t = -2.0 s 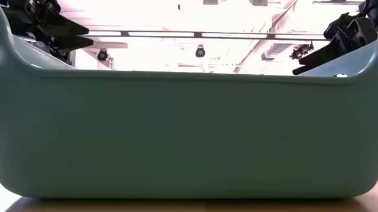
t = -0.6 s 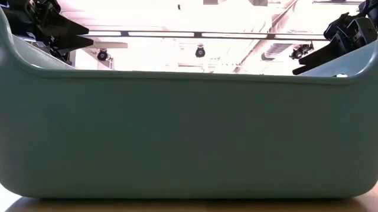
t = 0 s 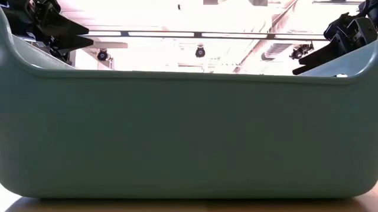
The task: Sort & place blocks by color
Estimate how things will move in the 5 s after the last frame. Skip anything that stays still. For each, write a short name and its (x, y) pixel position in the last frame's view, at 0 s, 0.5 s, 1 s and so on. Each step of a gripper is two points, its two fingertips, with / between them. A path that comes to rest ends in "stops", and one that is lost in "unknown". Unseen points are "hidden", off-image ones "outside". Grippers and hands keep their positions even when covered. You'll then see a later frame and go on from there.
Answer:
robot's left gripper: (95, 43)/(91, 34) (95, 43)/(91, 34) (95, 43)/(92, 34) (97, 33)/(94, 22) outside (118, 14)/(118, 9) (123, 60)/(117, 57) (120, 100)/(112, 100) (117, 123)/(109, 126) (114, 134)/(107, 136) (112, 139)/(107, 141)

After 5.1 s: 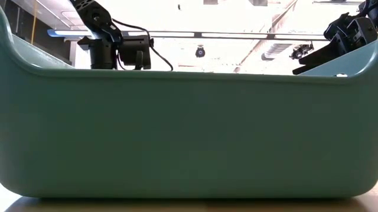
robot's left gripper: (111, 139)/(107, 141) (117, 122)/(114, 122) (152, 71)/(152, 69) (175, 55)/(176, 52) (175, 102)/(176, 100) (170, 120)/(172, 118) (170, 118)/(174, 114) (192, 81)/(192, 77) (181, 53)/(182, 49) (168, 38)/(168, 35) (167, 38)/(167, 35)
robot's right gripper: (298, 63)/(293, 73) (298, 63)/(293, 73) (298, 63)/(293, 73) (298, 63)/(293, 72) (298, 62)/(293, 74) (293, 58)/(292, 73) (289, 35)/(289, 51) (288, 20)/(293, 31) (285, 48)/(295, 54) (277, 77)/(288, 81) (279, 107)/(290, 107)

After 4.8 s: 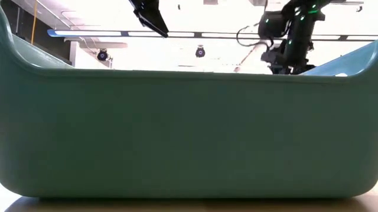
robot's left gripper: (167, 37)/(167, 34) (167, 38)/(168, 35) (166, 40)/(168, 37) (159, 45)/(162, 44) (146, 54)/(151, 54) (139, 60)/(144, 60) (134, 63)/(141, 63) (135, 86)/(141, 87) (130, 110)/(135, 111) (129, 114)/(133, 114) (125, 114)/(128, 115)
robot's right gripper: (277, 95)/(289, 97) (285, 123)/(295, 122) (280, 131)/(289, 129) (283, 136)/(288, 135) (280, 129)/(284, 129) (238, 87)/(243, 88) (213, 79)/(216, 81) (213, 108)/(217, 110) (214, 110)/(218, 112) stops

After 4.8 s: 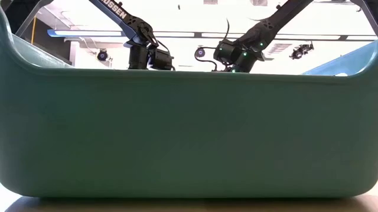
yellow block: hidden hidden hidden hidden hidden hidden (144, 68) (141, 48) (137, 15) (131, 5) (133, 16)
robot's left gripper: (128, 113)/(131, 114) (126, 115)/(128, 116) (127, 115)/(129, 116) (118, 128)/(119, 129) (118, 135)/(119, 137) (122, 125)/(123, 125) (132, 89)/(132, 88) (130, 61)/(128, 58) (129, 32)/(126, 23) (121, 17)/(114, 2) (113, 42)/(101, 24)
robot's right gripper: (214, 110)/(219, 112) (211, 106)/(219, 110) (207, 81)/(214, 85) (206, 74)/(214, 77) (206, 74)/(213, 77) (210, 73)/(218, 78) (218, 60)/(226, 67) (247, 59)/(253, 66) (265, 49)/(265, 59) (282, 36)/(277, 47) (316, 12)/(299, 29)

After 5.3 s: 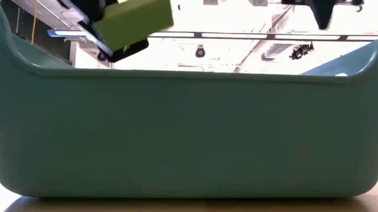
red block: hidden hidden hidden hidden hidden hidden hidden hidden (229, 56) (210, 68) (191, 79)
robot's left gripper: (116, 52)/(102, 32) (120, 59)/(101, 33) (120, 61)/(101, 23) outside outside (185, 8)/outside (165, 21)/outside (147, 29)/(147, 21) (141, 44)/(140, 41) (137, 52)/(139, 50) (134, 54)/(136, 52)
robot's right gripper: (363, 7)/(330, 29) outside outside/(367, 83) outside/(373, 107) outside outside (372, 129)/(358, 128) (276, 73)/(273, 75) (218, 43)/(220, 47) (198, 36)/(201, 40) (192, 81)/(195, 85)

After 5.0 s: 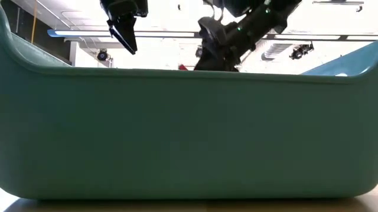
yellow block: hidden hidden hidden hidden hidden hidden hidden hidden (133, 61) (138, 26) (129, 4)
robot's left gripper: (134, 54)/(136, 52) (133, 54)/(139, 48) (117, 72)/(125, 67) (96, 82)/(107, 77) (78, 92)/(91, 88) (71, 118)/(84, 117) (68, 139)/(79, 143) (72, 140)/(75, 142) (114, 91)/(115, 87) (142, 38)/(139, 29) outside
robot's right gripper: (192, 81)/(195, 85) (216, 105)/(217, 107) (217, 105)/(219, 109) (217, 105)/(219, 109) (202, 76)/(204, 81) (199, 68)/(202, 73) (201, 69)/(204, 75) (203, 70)/(207, 76) (203, 71)/(209, 77) (206, 75)/(213, 79) (224, 77)/(230, 83)

